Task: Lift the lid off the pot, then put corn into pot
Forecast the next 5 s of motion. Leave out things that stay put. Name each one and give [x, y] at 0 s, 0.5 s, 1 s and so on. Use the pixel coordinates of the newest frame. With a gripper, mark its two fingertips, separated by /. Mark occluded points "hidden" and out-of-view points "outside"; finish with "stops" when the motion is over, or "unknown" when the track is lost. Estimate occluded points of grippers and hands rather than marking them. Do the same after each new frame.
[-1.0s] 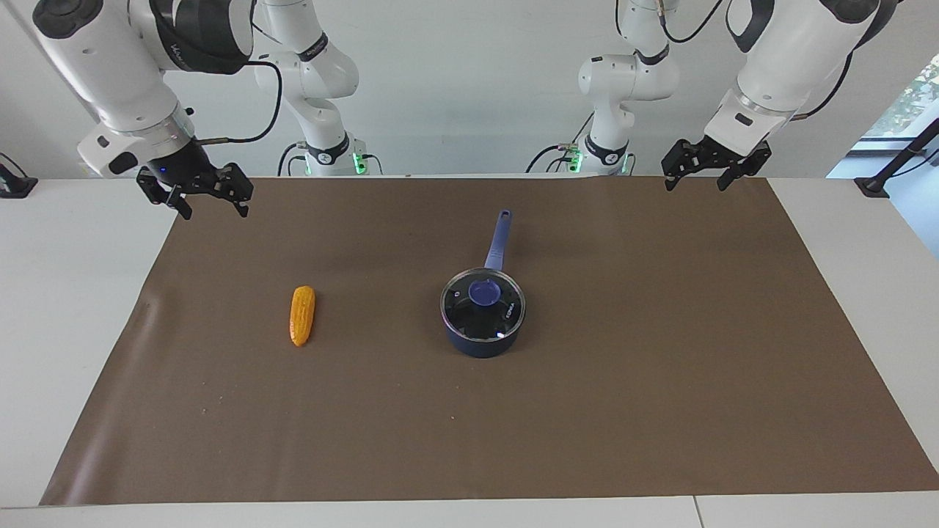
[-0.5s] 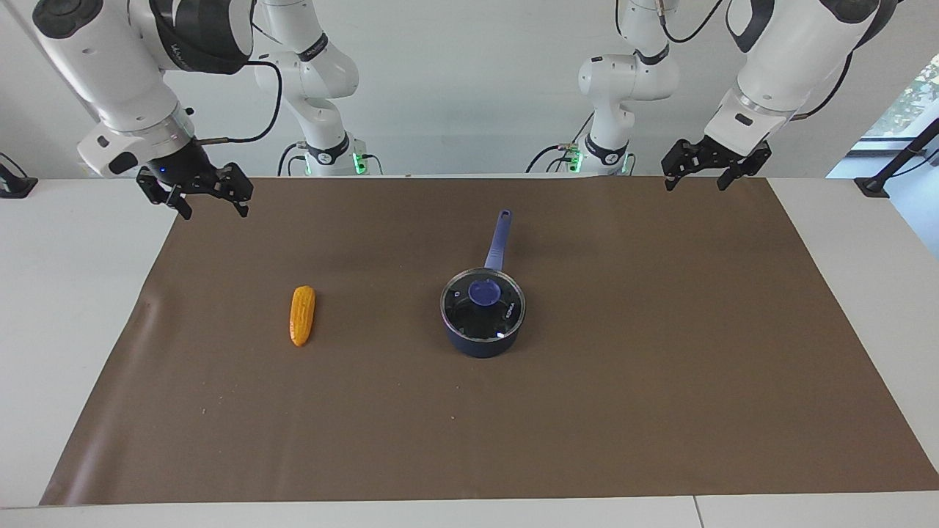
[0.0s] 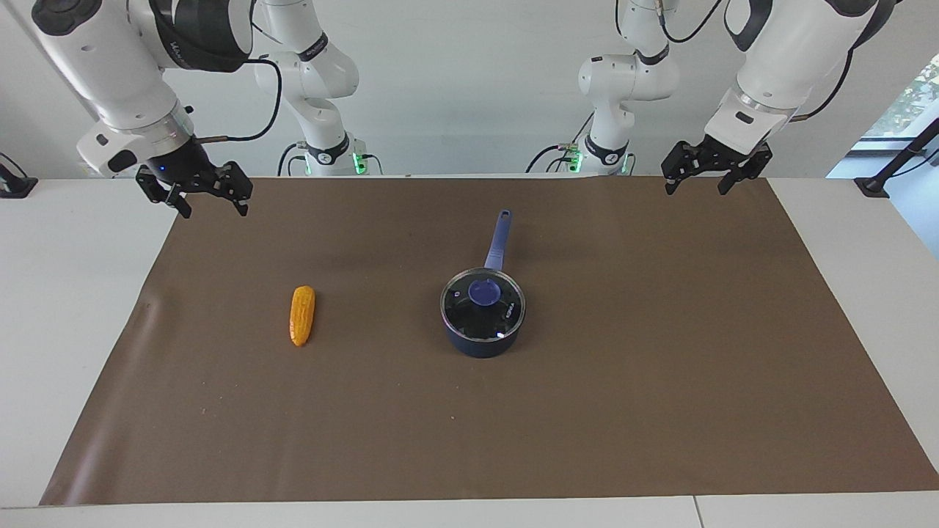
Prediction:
yellow corn cob: [302, 315] [302, 315] [302, 315] [302, 315] [303, 315] [306, 314] [312, 307] [323, 308] [348, 308] [379, 304] [437, 296]
glass lid with blue knob: [483, 304] [483, 304] [483, 304] [483, 304] [483, 304] [483, 304] [483, 304] [483, 304] [513, 296] [570, 283] [662, 282]
robot's left gripper: [672, 190]/[721, 190] [620, 215]/[668, 215] [515, 265]/[562, 267] [464, 280]/[509, 284] [461, 286]/[505, 291] [462, 294]/[506, 298] [463, 294]/[506, 298] [469, 296]/[499, 299] [468, 295]/[499, 298] [508, 264]/[542, 264] [658, 276]/[690, 274]
robot's right gripper: [190, 214]/[242, 212] [206, 241]/[256, 239] [267, 289]/[312, 287] [273, 303]/[315, 302] [290, 312]/[313, 312] [299, 308]/[316, 307] [308, 298]/[326, 297] [315, 299]/[333, 297] [322, 302]/[340, 301] [340, 300]/[359, 298] [430, 287]/[448, 285]

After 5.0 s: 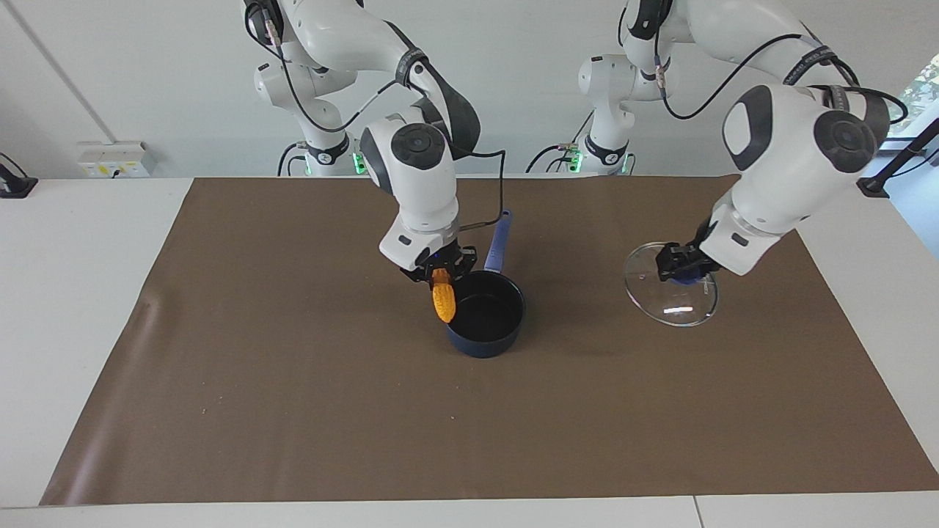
yellow corn cob: [443, 295] [479, 302] [478, 312] stops
glass lid with blue knob: [671, 283] [705, 290] [706, 298] [699, 301] stops
robot's left gripper: [666, 277]/[698, 275] [701, 286]/[730, 283] [700, 293]/[727, 292] [693, 296]/[720, 297] [690, 296]/[721, 297] [690, 289]/[734, 295] [690, 254]/[738, 259] [695, 202]/[744, 207] [697, 192]/[746, 194] stops
robot's right gripper: [434, 288]/[452, 286] [469, 297]/[487, 295] [468, 306]/[485, 304] [465, 308]/[482, 307] [445, 307]/[488, 304] [327, 274]/[377, 272] [226, 243]/[282, 240] [204, 216]/[258, 214] [200, 224]/[254, 223] [182, 220]/[235, 220] [182, 218]/[235, 218]

